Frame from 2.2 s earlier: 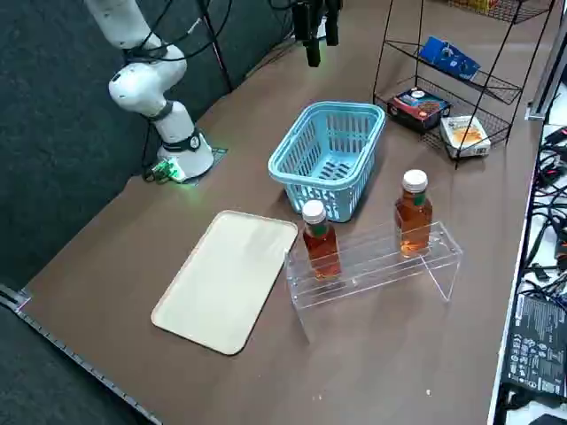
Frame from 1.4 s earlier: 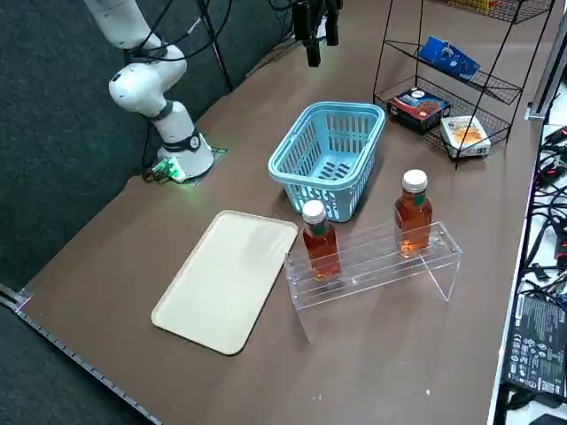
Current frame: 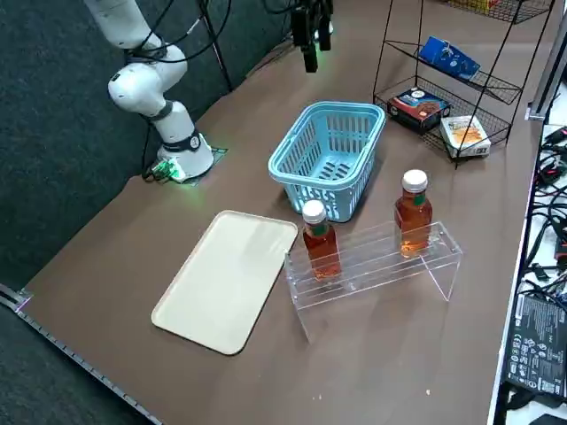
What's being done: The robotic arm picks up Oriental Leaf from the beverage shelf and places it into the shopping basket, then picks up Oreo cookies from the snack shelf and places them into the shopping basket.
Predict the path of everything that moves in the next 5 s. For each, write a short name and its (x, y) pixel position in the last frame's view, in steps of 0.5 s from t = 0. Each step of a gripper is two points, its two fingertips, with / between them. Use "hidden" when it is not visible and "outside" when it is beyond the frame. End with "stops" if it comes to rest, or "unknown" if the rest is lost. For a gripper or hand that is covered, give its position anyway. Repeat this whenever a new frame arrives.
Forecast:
gripper: (311, 72)/(325, 51) (295, 106)/(303, 82) (304, 150)/(300, 121) (312, 185)/(305, 153) (319, 198)/(310, 165) (323, 222)/(315, 188) (323, 232)/(314, 198) (324, 241)/(316, 207) (325, 243)/(317, 210) (325, 244)/(317, 211) (324, 239)/(319, 220)

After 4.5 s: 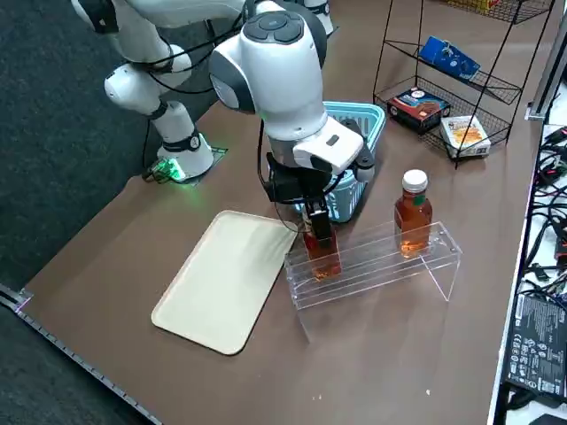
tea bottle with white cap: (321, 241) (320, 240) (319, 238) (317, 221) (310, 171) (303, 121) (309, 109) (320, 116) (324, 131) (323, 150) (322, 169)
gripper: (325, 244)/(317, 211) (324, 239)/(319, 220) (324, 239)/(319, 220) (314, 212)/(309, 193) (294, 159)/(291, 143) (294, 104)/(296, 89) (307, 79)/(315, 67) (320, 93)/(327, 80) (324, 134)/(331, 121) (323, 159)/(329, 146) (322, 168)/(328, 156)

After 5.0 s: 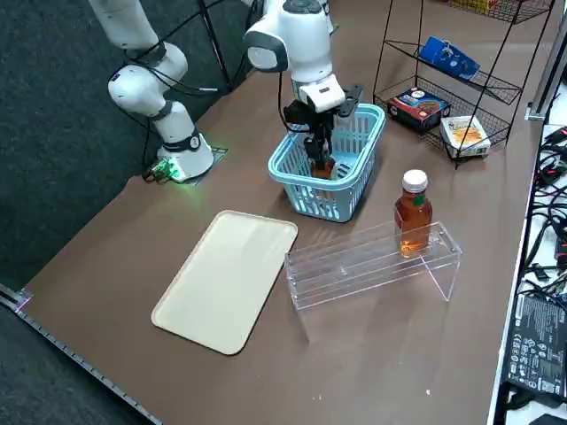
gripper: (322, 168)/(328, 156) (320, 168)/(331, 147) (319, 146)/(332, 124) (311, 92)/(325, 71) (319, 67)/(329, 45) (336, 55)/(335, 30) (359, 46)/(344, 20) (377, 55)/(355, 33) (385, 64)/(361, 47) (389, 65)/(367, 50) (391, 64)/(368, 49)

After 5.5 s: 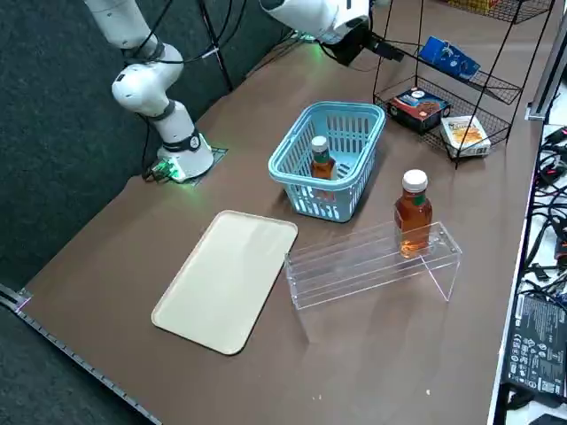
gripper: (401, 57)/(380, 43) (423, 54)/(401, 41) (437, 53)/(415, 40) (445, 54)/(422, 41) (452, 53)/(428, 41) (456, 58)/(433, 46) (459, 59)/(435, 47) (459, 58)/(435, 46) (457, 56)/(441, 49) stops

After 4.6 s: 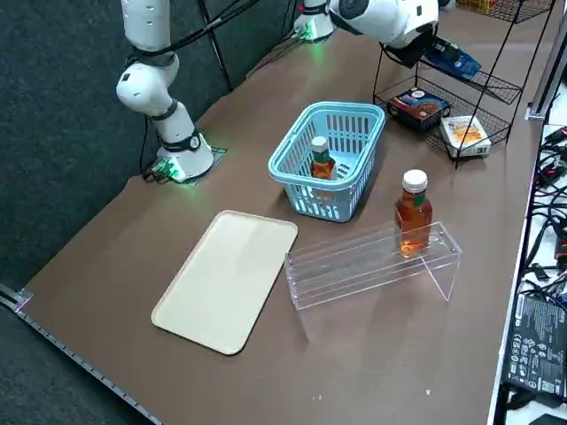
blue Oreo cookie box: (451, 58) (456, 49) (462, 39) (452, 35) (442, 32) (428, 32) (407, 39) (386, 47) (366, 51) (347, 54) (327, 57)
gripper: (456, 55)/(443, 49) (457, 54)/(444, 48) (465, 32)/(451, 26) (466, 26)/(452, 20) (454, 24)/(440, 18) (421, 19)/(409, 13) (405, 20)/(393, 15) (390, 39)/(378, 32) (359, 52)/(350, 42) (338, 55)/(334, 43) (330, 50)/(331, 39)

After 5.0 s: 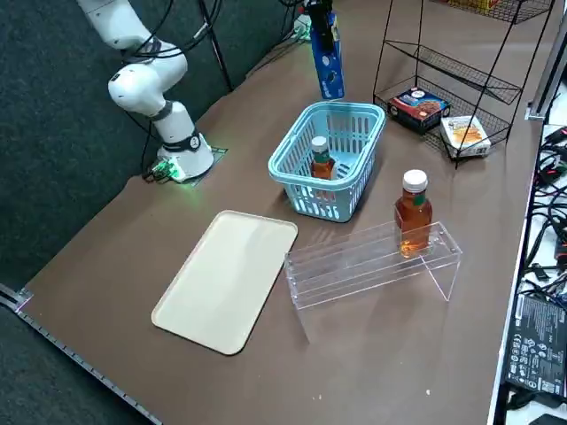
blue Oreo cookie box: (327, 57) (327, 71) (327, 85) (331, 109) (337, 136) (340, 150) stops
gripper: (330, 50)/(331, 39) (326, 53)/(331, 44) (328, 80)/(333, 70) (332, 109)/(338, 99) (339, 131)/(344, 121) (340, 142)/(347, 130) (340, 141)/(351, 122) (342, 128)/(354, 110) (333, 96)/(346, 79) (323, 69)/(337, 53) (314, 60)/(328, 44)

